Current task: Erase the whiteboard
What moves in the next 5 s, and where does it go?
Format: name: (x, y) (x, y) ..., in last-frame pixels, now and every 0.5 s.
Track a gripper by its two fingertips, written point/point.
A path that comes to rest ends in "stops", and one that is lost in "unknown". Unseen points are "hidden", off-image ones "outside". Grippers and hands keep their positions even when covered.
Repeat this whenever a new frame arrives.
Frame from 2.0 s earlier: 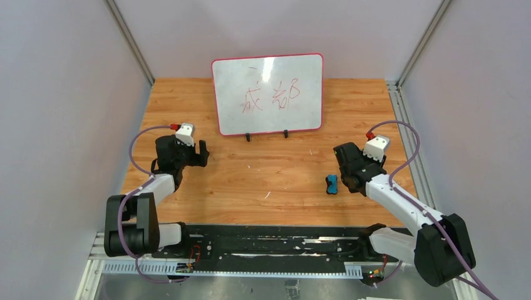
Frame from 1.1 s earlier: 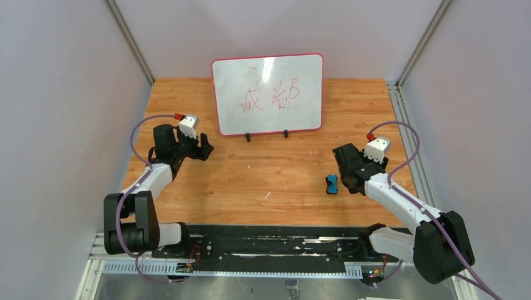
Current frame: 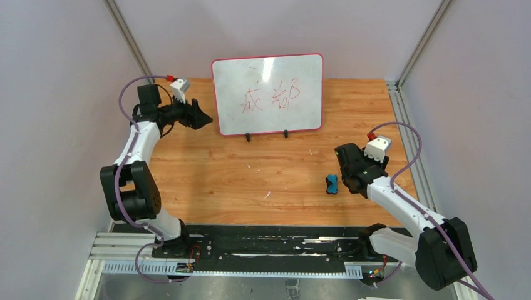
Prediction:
robot's left gripper: (201, 112)/(212, 119) (197, 106)/(205, 112) (202, 108)/(207, 114) (200, 101)/(206, 107) (199, 96)/(205, 102) (205, 96)/(209, 102) (205, 94)/(209, 100) (206, 93)/(210, 98) (215, 96)/(217, 99) (218, 86)/(218, 90) (228, 90)/(227, 92)

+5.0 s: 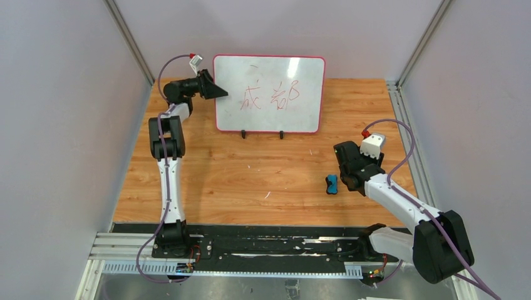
robot's right gripper: (372, 165)/(379, 168) (372, 165)/(379, 168) (372, 164)/(379, 167) (372, 165)/(379, 167) (372, 165)/(379, 168) (370, 164)/(376, 166) (349, 163)/(358, 163) (341, 170)/(349, 169) (331, 181)/(340, 182) stops

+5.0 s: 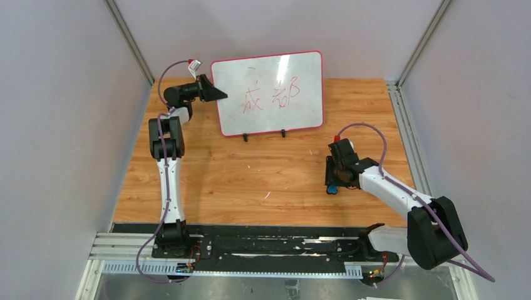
blue eraser: (332, 185) (332, 184) (329, 171) (313, 114) (291, 76) (283, 75) (274, 80) (270, 86) (285, 83) (300, 77) (269, 81)
robot's right gripper: (328, 182)/(336, 183) (330, 186)/(337, 186) (331, 175)/(331, 175) (315, 111)/(316, 111) (296, 67)/(296, 67) (287, 74)/(288, 74) (272, 83)/(273, 83) (269, 91)/(270, 91) (291, 85)/(291, 85) (306, 79)/(307, 79) (267, 84)/(268, 84)

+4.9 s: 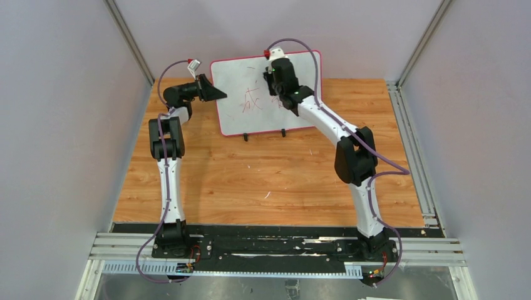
blue eraser: (269, 81) (270, 82) (299, 73) (289, 85) (272, 98) (301, 91) (302, 89) (276, 90) (299, 86) (303, 91) (280, 104)
robot's right gripper: (273, 81)/(273, 81) (274, 83)/(274, 83) (307, 72)/(308, 72) (289, 86)/(290, 86) (271, 100)/(271, 100) (311, 91)/(311, 91) (303, 91)/(303, 90) (275, 91)/(275, 91) (296, 88)/(296, 88) (310, 90)/(311, 90) (282, 106)/(283, 106)

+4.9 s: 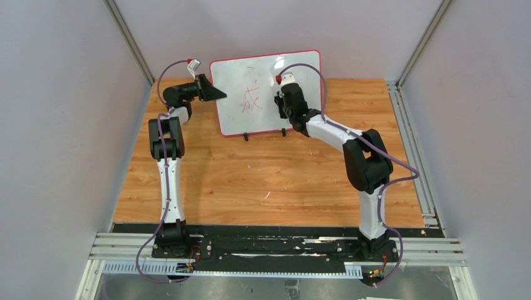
blue eraser: (280, 104) (284, 101) (301, 91) (286, 94) (285, 100) (284, 104) (283, 100) (276, 100) (290, 106) (285, 102) (285, 98)
robot's right gripper: (283, 105)/(284, 105) (287, 102)/(287, 102) (308, 92)/(308, 92) (280, 95)/(280, 95) (265, 103)/(265, 103) (296, 105)/(297, 105) (295, 99)/(295, 99) (278, 100)/(278, 100) (298, 107)/(299, 106) (285, 104)/(285, 104) (271, 107)/(272, 107)

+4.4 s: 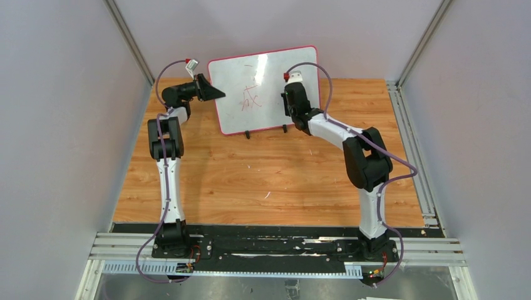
blue eraser: (285, 102) (285, 99) (285, 96) (270, 95) (244, 102) (250, 105) (263, 100) (249, 106) (239, 114) (268, 100) (267, 83)
robot's right gripper: (289, 104)/(290, 104) (271, 107)/(271, 107) (295, 103)/(295, 103) (269, 94)/(269, 94) (241, 104)/(242, 104) (250, 106)/(250, 106) (276, 99)/(277, 99) (250, 104)/(251, 104) (242, 114)/(243, 114) (276, 100)/(277, 100) (269, 83)/(270, 83)

